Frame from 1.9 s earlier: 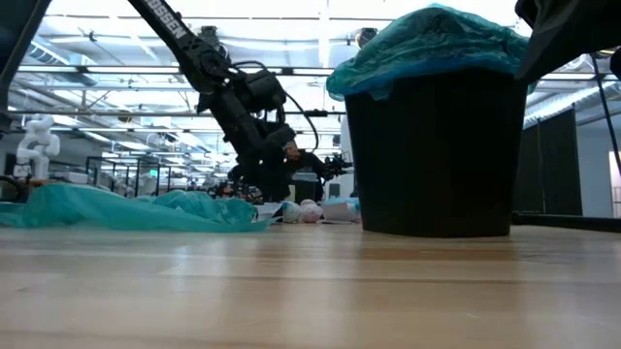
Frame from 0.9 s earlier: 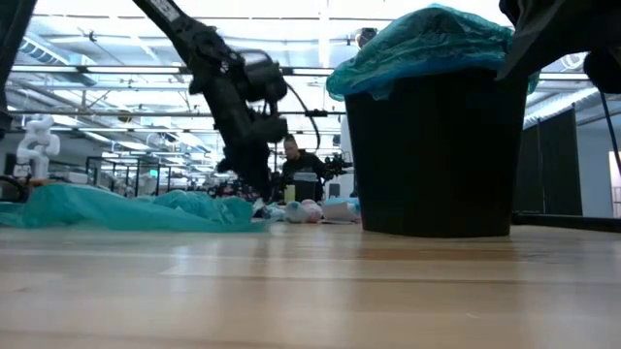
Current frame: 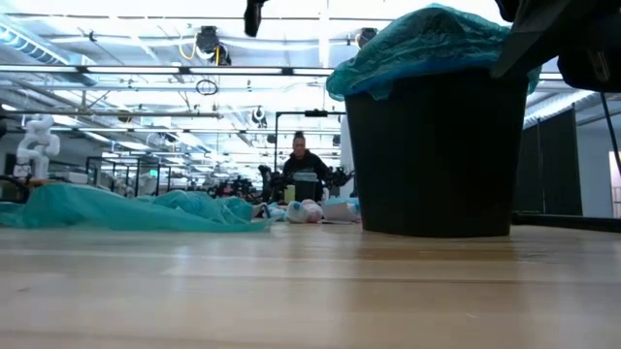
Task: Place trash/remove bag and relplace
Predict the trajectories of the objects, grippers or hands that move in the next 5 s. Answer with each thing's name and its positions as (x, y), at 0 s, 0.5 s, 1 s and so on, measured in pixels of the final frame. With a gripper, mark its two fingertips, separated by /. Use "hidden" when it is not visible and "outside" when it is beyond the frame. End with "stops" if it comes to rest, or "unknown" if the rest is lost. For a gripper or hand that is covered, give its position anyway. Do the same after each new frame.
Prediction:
light blue crumpled wad: (276, 212) (276, 212) (276, 212) (276, 212) (276, 212) (276, 212) (276, 212) (277, 192) (296, 94) (363, 16) hidden
robot's left gripper: outside outside (372, 26)/(374, 13) (308, 80)/(313, 76) (291, 150)/(297, 148) (271, 200)/(278, 199) (276, 219)/(279, 218) (272, 186)/(272, 186) (292, 87)/(292, 87) outside (394, 45)/(398, 37)
robot's right gripper: (493, 79)/(493, 79) (470, 74)/(470, 74) (456, 73)/(456, 73) (447, 73)/(447, 73) (436, 78)/(436, 78) (432, 74)/(432, 74) stops

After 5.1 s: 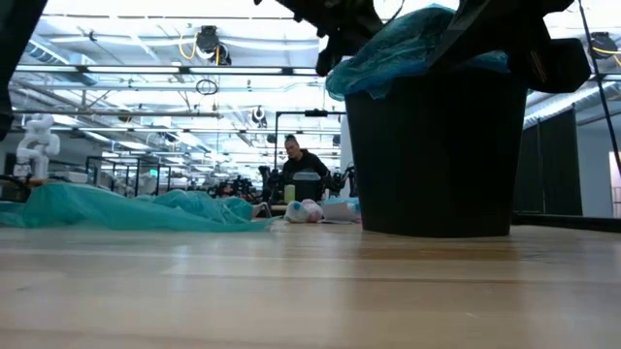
white crumpled paper ball: (296, 212) (296, 212) (296, 212) (296, 212) (296, 212) (296, 212) (296, 213) (292, 213) (274, 159) (305, 76) hidden
robot's left gripper: (393, 50)/(397, 41) (350, 32)/(354, 26) (289, 123)/(294, 120) (286, 185)/(291, 183) (296, 186)/(301, 185) (298, 181)/(307, 179) (294, 199)/(303, 198) (293, 211)/(294, 211) (267, 162)/(267, 162) (295, 76)/(296, 75) (360, 6)/(360, 5)
robot's right gripper: (429, 70)/(429, 70) (429, 69)/(429, 69) (429, 69)/(429, 69) (418, 64)/(418, 64) (415, 59)/(415, 59) (415, 59)/(415, 59) (415, 59)/(415, 59) (415, 59)/(415, 59) (417, 62)/(417, 62) (420, 67)/(420, 67) (448, 69)/(448, 69)

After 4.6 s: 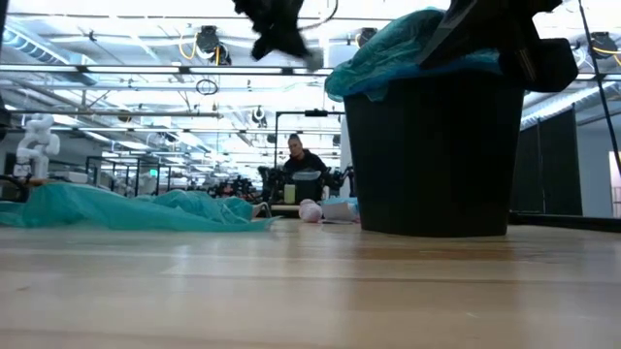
pink crumpled paper ball: (310, 211) (310, 211) (310, 211) (310, 211) (310, 211) (310, 211) (310, 211) (308, 212) (294, 214) (289, 143) (312, 51)
robot's left gripper: (310, 57)/(311, 56) (368, 15)/(369, 14) (396, 29)/(401, 17) (347, 41)/(353, 33) (314, 85)/(318, 78) (295, 166)/(299, 161) (310, 190)/(313, 188) (313, 209)/(315, 208) (300, 217)/(301, 217) (290, 149)/(290, 149) (303, 46)/(303, 46)
robot's right gripper: (421, 67)/(421, 67) (460, 70)/(460, 70) (556, 60)/(556, 60) (552, 76)/(552, 76) (537, 77)/(537, 77) (506, 93)/(506, 93) (480, 95)/(480, 95) (472, 84)/(472, 84) stops

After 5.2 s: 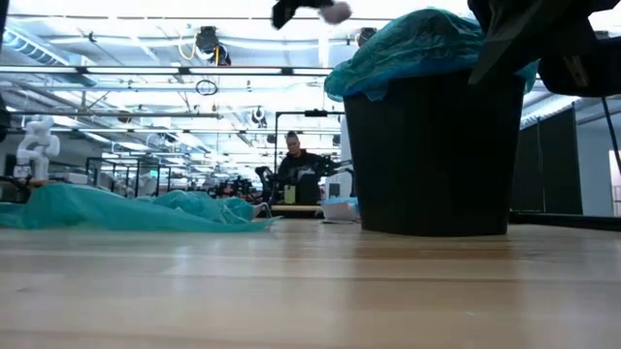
folded white paper scrap: (260, 212) (260, 212) (260, 212) (260, 212) (260, 212) (266, 211) (279, 211) (298, 214) (294, 214) stops
pink crumpled paper ball: (336, 13) (399, 18) hidden hidden hidden hidden hidden hidden hidden hidden hidden
robot's left gripper: (336, 5)/(336, 5) (398, 11)/(401, 3) (390, 9)/outside (297, 71)/(302, 65) (270, 145)/(273, 143) (260, 193)/(263, 193) (271, 214)/(273, 215) (284, 227)/(286, 229) (272, 223)/(272, 223) (275, 175)/(275, 175) (292, 163)/(293, 163)
robot's right gripper: (473, 87)/(473, 87) (465, 77)/(465, 77) (462, 72)/(462, 72) (458, 73)/(458, 73) (446, 74)/(446, 74) (445, 72)/(445, 72) (438, 76)/(438, 76) (430, 66)/(430, 66) (430, 66)/(430, 66) (423, 73)/(423, 73) (421, 70)/(421, 70)

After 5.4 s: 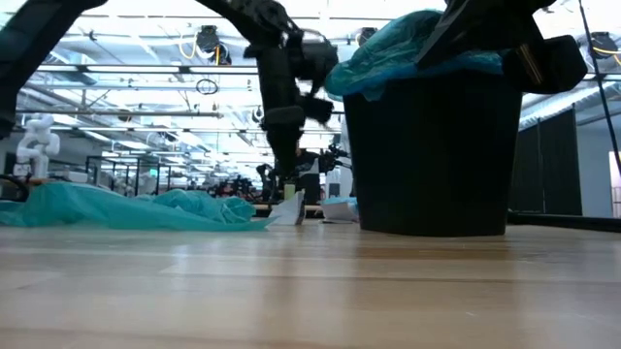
black trash bin with teal liner: (432, 127) (432, 127) (432, 127) (432, 127) (432, 127) (432, 127) (432, 127) (432, 127) (432, 127) (419, 128) (361, 134)
folded white paper scrap: (288, 210) (277, 187) (267, 163) (260, 148) hidden (386, 24) hidden hidden hidden hidden hidden
robot's left gripper: (290, 177)/(291, 178) (292, 209)/(293, 208) (257, 205)/(257, 205) (257, 129)/(257, 129) (337, 30)/(337, 30) outside outside (393, 4)/outside (320, 46)/(320, 36) (231, 130)/(231, 122) (224, 134)/(228, 127)
robot's right gripper: (418, 67)/(418, 67) (418, 67)/(418, 67) (420, 69)/(420, 69) (420, 69)/(420, 69) (420, 69)/(420, 69) (418, 66)/(418, 66) (477, 60)/(477, 60) outside (595, 106)/(595, 106) (513, 116)/(513, 116) (440, 122)/(440, 122)

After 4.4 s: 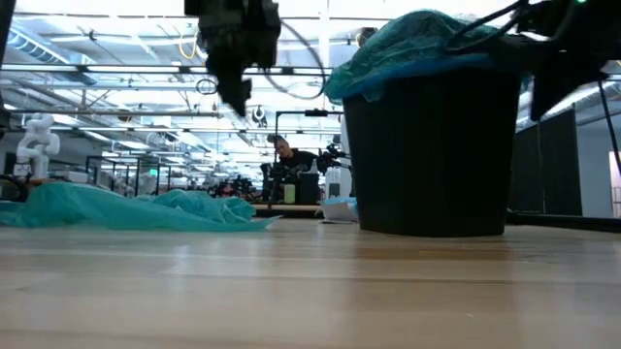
black trash bin with teal liner: (431, 127) (373, 132) (313, 136) (282, 126) (282, 128) (287, 133) (287, 134) (283, 140) (278, 148) stops
loose teal plastic bag: (134, 210) (134, 210) (133, 210) (118, 210) stops
robot's left gripper: (242, 114)/(240, 106) (228, 140)/(232, 133) (212, 131)/(217, 123) (246, 111)/(254, 99) (210, 132)/(217, 123) (166, 138)/(173, 129) (184, 127)/(187, 110) (295, 180)/(303, 169) (247, 204)/(253, 198) (254, 194)/(259, 185) (260, 205)/(267, 195)
robot's right gripper: (530, 116)/(530, 116) (452, 122)/(452, 122) (375, 117)/(375, 117) (340, 126)/(340, 126) (353, 112)/(353, 112) (376, 123)/(376, 123) (433, 125)/(433, 125) (465, 121)/(465, 121) (477, 152)/(477, 152) (456, 167)/(456, 167) (454, 159)/(454, 159)

